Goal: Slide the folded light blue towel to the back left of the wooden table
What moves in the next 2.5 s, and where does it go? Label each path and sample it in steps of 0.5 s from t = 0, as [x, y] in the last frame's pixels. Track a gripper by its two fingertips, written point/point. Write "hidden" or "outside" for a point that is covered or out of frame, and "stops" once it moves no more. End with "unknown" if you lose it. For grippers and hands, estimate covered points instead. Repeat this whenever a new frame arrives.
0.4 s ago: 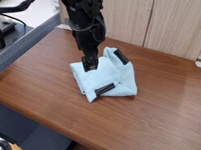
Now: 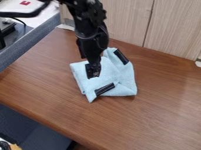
folded light blue towel: [105, 75] [106, 76] [106, 72] [95, 60] [79, 55] [68, 54]
black robot gripper: [93, 77]/[86, 58] [103, 83]/[96, 67] [105, 83]/[98, 68] [95, 70]/[87, 58] [81, 64]/[72, 53] [70, 62]/[61, 51]

